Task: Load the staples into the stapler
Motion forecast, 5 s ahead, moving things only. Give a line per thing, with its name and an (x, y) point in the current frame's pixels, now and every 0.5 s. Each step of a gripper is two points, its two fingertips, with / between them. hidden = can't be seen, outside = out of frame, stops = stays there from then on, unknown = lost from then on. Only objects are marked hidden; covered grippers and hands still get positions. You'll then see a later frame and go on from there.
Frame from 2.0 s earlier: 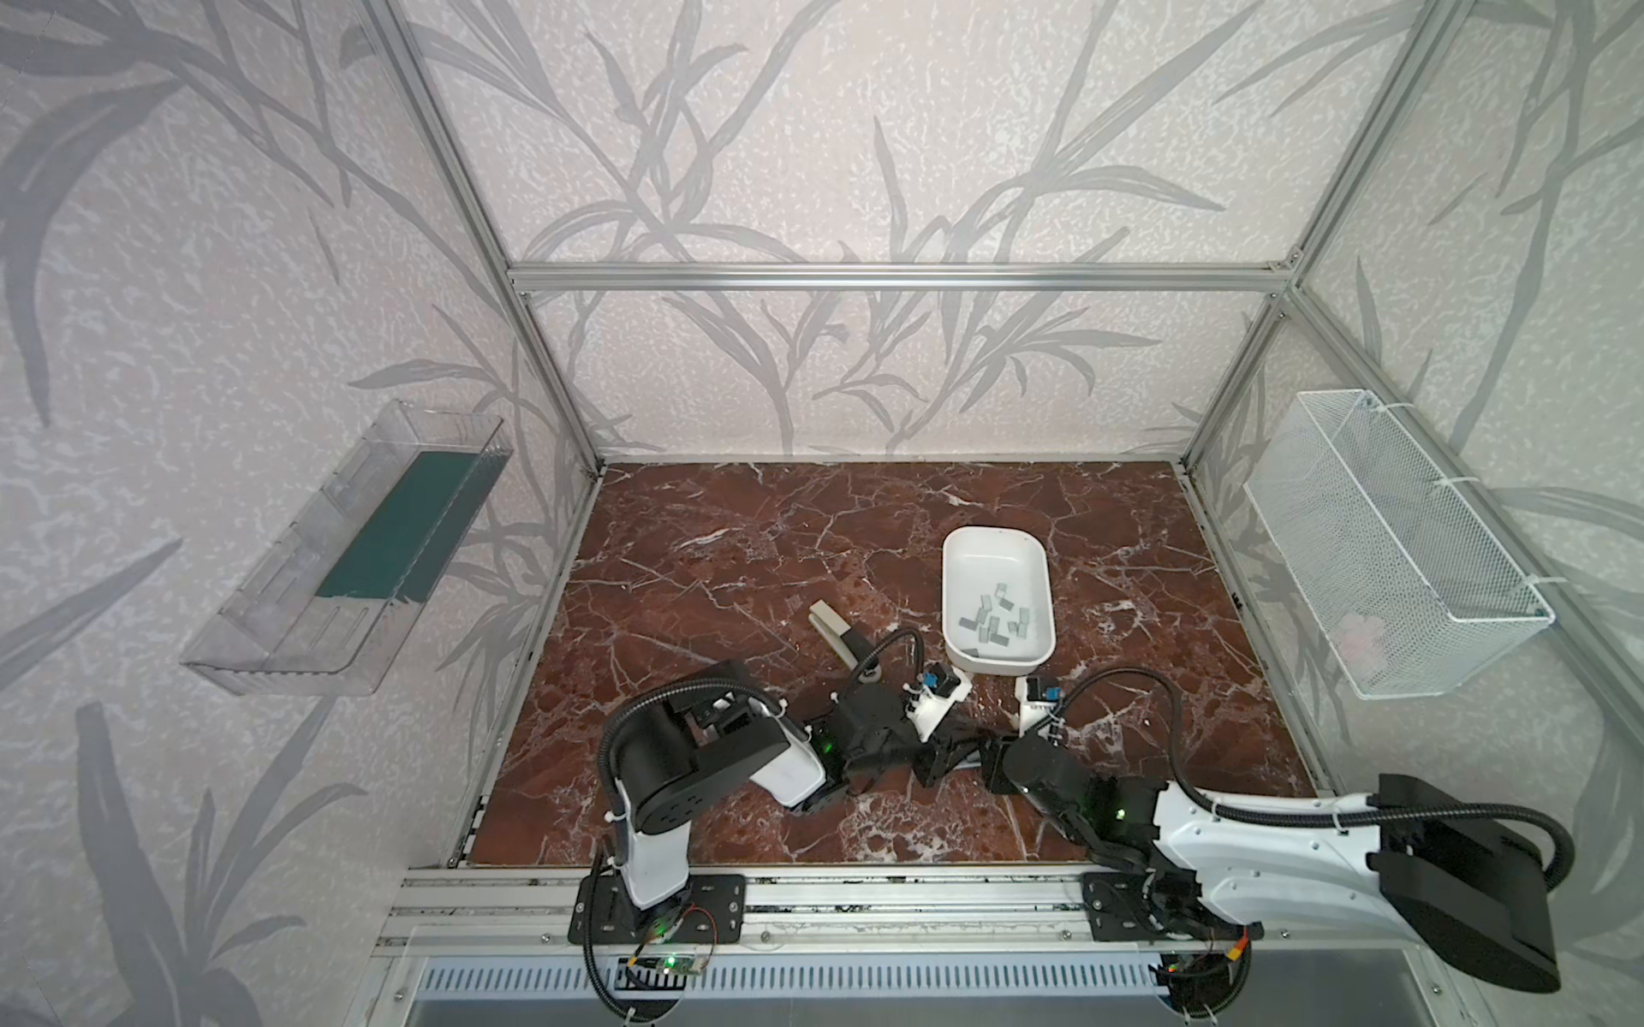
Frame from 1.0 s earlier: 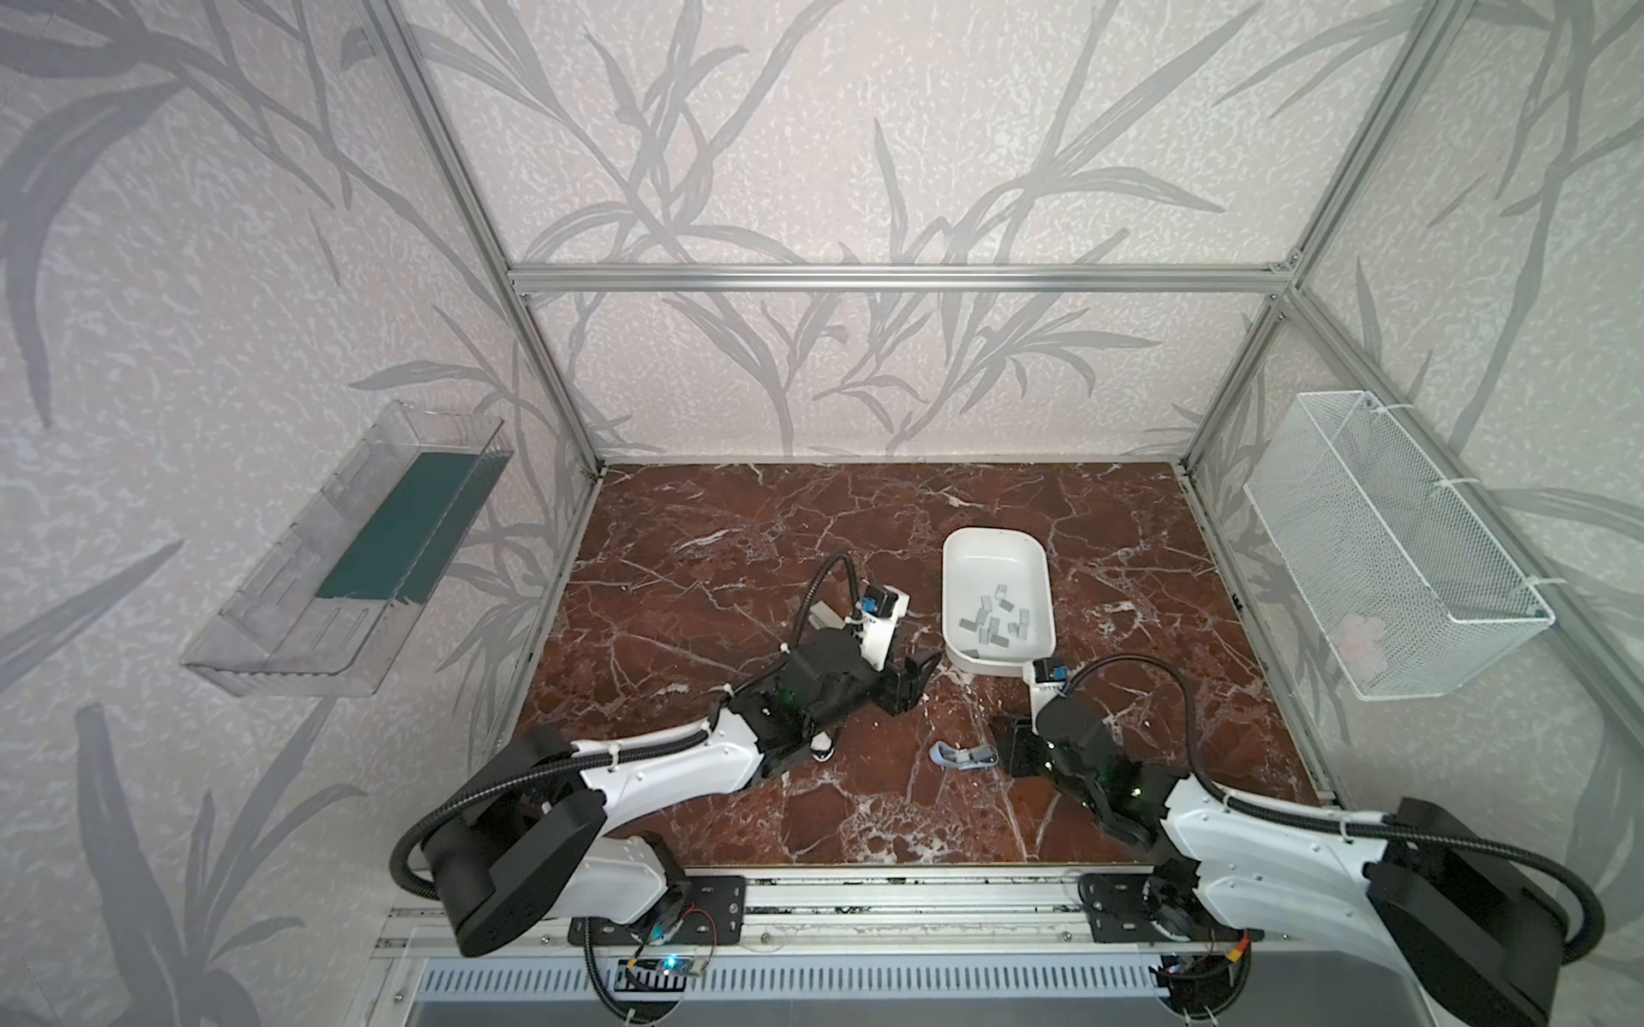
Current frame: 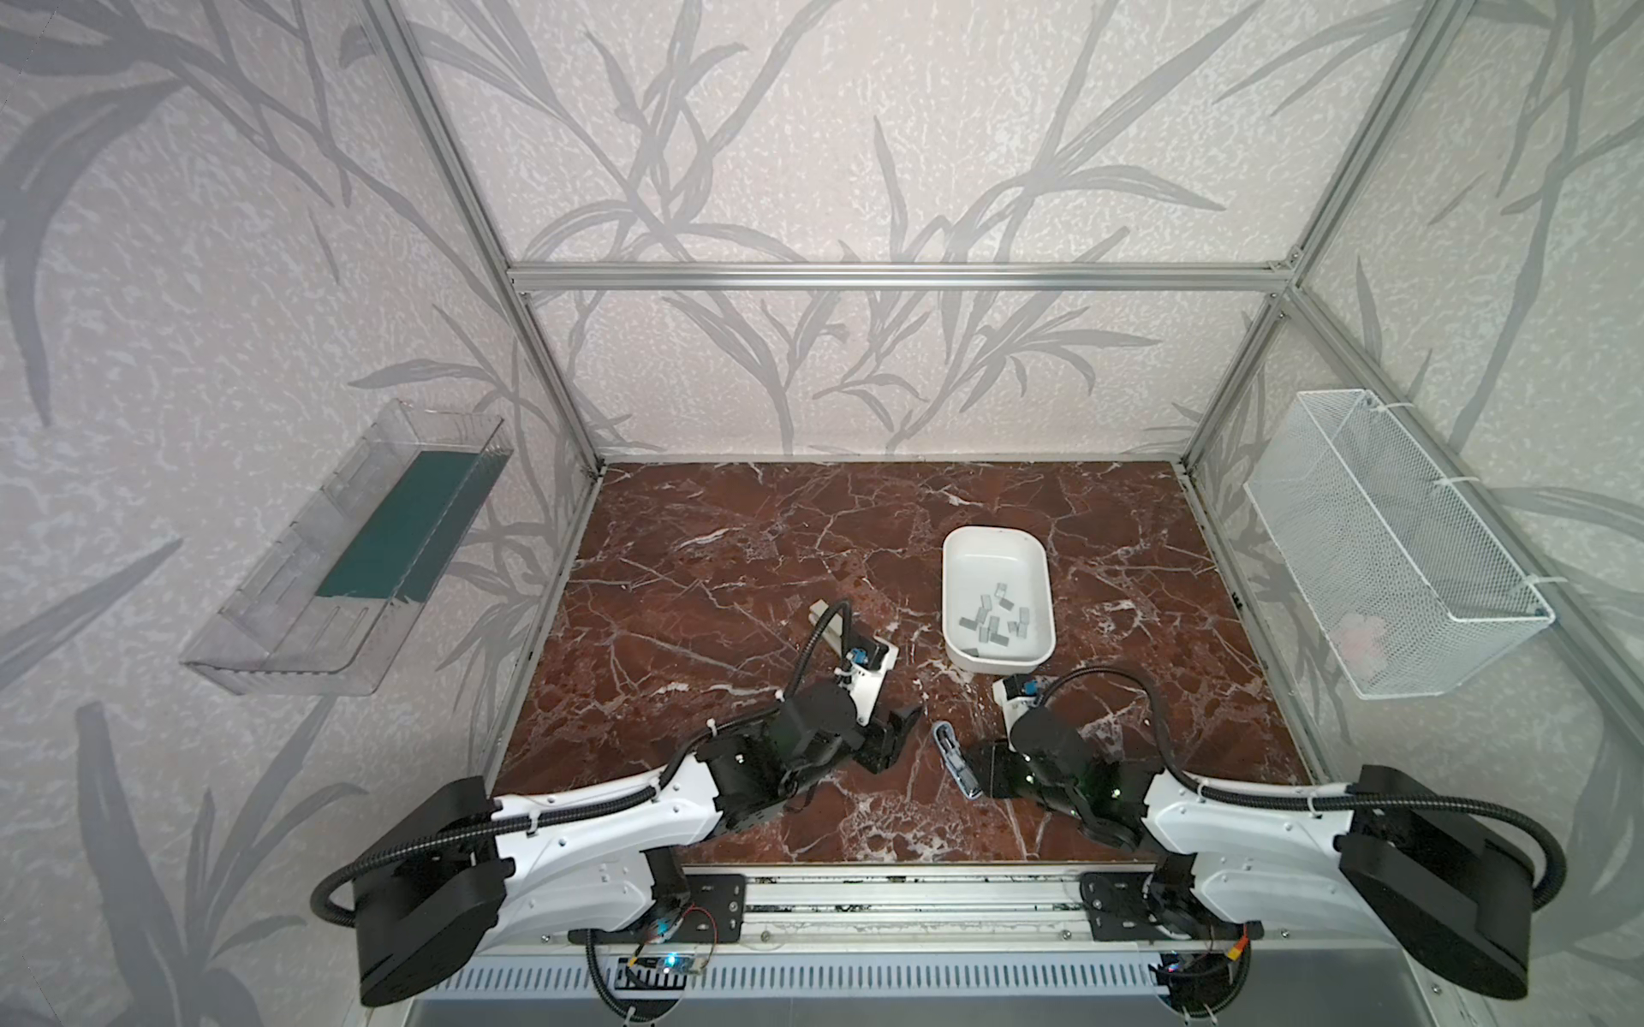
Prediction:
robot's left gripper: (885, 686)/(920, 710) (880, 686)/(916, 710) (881, 684)/(917, 709) (877, 682)/(913, 707) (873, 681)/(909, 706) (873, 681)/(909, 706) (874, 681)/(910, 706) (874, 680)/(910, 705) (877, 685)/(911, 704) (909, 709)/(940, 723) (956, 732)/(970, 742)
robot's right gripper: (963, 752)/(977, 752) (949, 783)/(984, 769) (951, 809)/(992, 777) (937, 795)/(978, 774) (934, 782)/(970, 766) (918, 794)/(954, 777) (940, 784)/(965, 777) stops

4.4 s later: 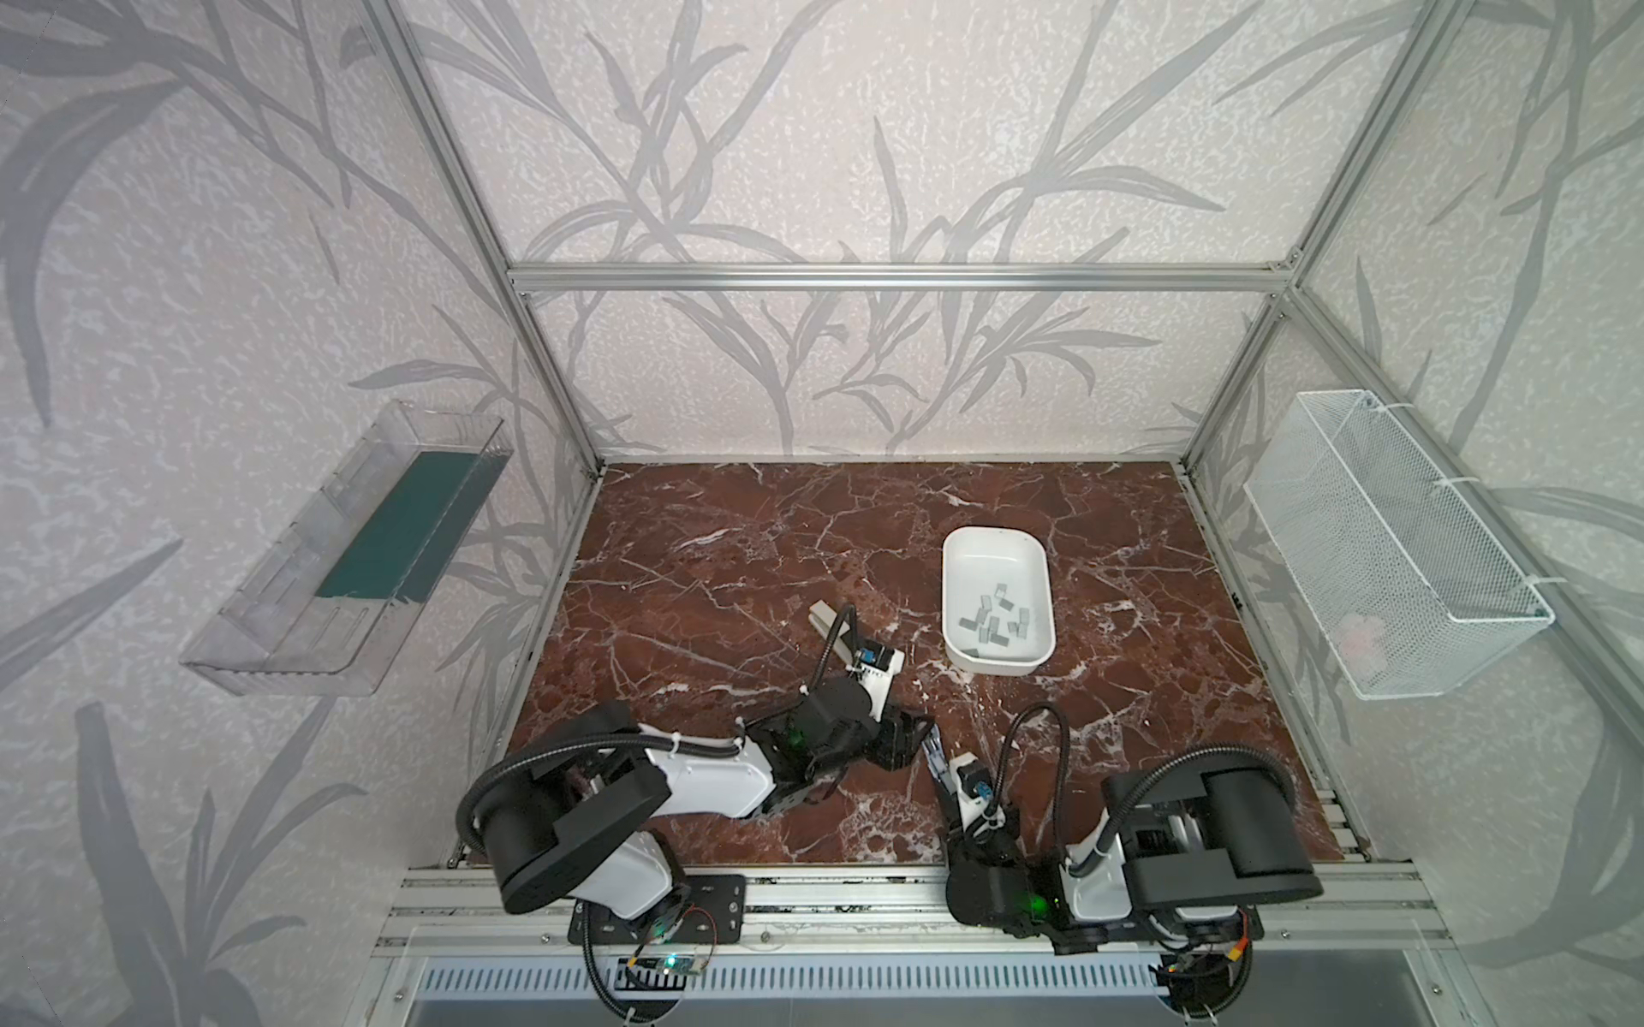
small blue stapler: (940, 768) hidden hidden hidden hidden (984, 814) stops
robot's left gripper: (901, 706)/(933, 721) (951, 730)/(967, 740) (966, 758)/(974, 765) (975, 761)/(982, 767) (974, 758)/(981, 764) (966, 764)/(973, 770) (955, 744)/(962, 749) (955, 750)/(965, 759) (964, 770)/(976, 783) (980, 786)/(992, 800) (971, 776)/(985, 791)
robot's right gripper: (937, 786)/(955, 777) (938, 784)/(956, 776) (935, 784)/(954, 775) (928, 790)/(953, 776) (948, 799)/(983, 779) (986, 784)/(999, 776) stops

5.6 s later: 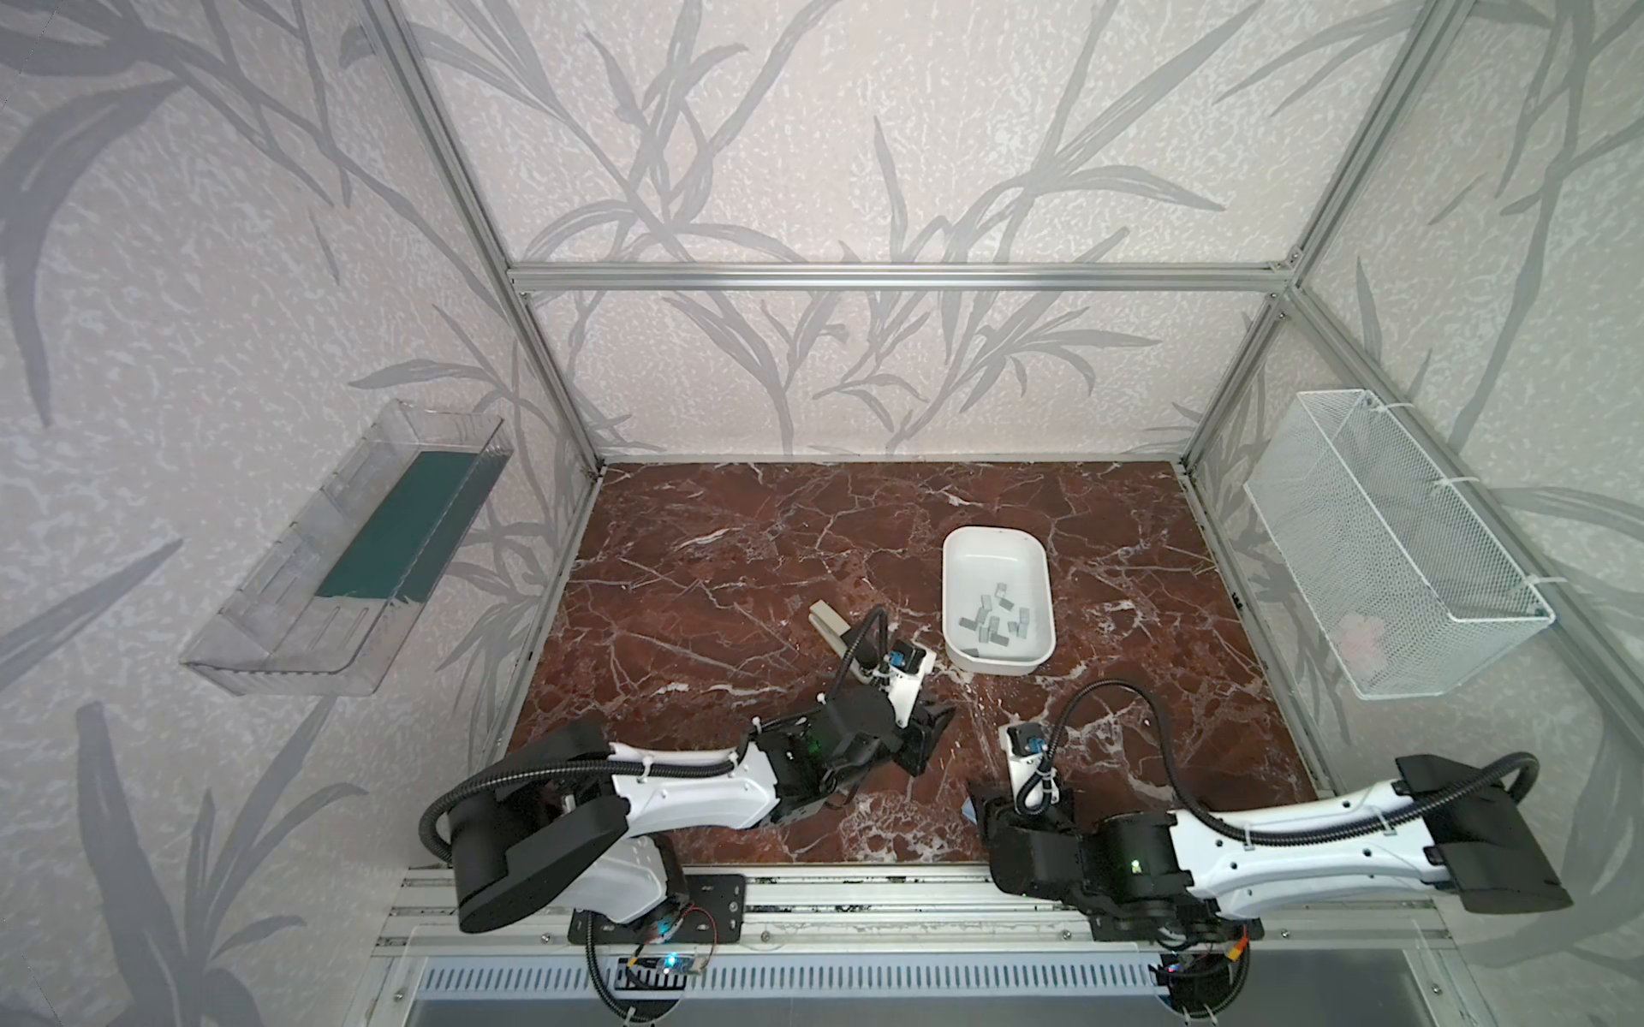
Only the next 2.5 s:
small blue stapler: (979, 811) (979, 809) hidden (899, 778) stops
robot's left gripper: (935, 698)/(953, 710) (898, 666)/(918, 677) (743, 611)/(777, 607) (636, 625)/(703, 601) (623, 635)/(689, 619) (626, 611)/(689, 595)
robot's right gripper: (968, 783)/(1012, 769) (966, 819)/(996, 800) (893, 777)/(908, 769) (906, 706)/(973, 682) (1106, 617)/(1175, 629) (1084, 598)/(1149, 603)

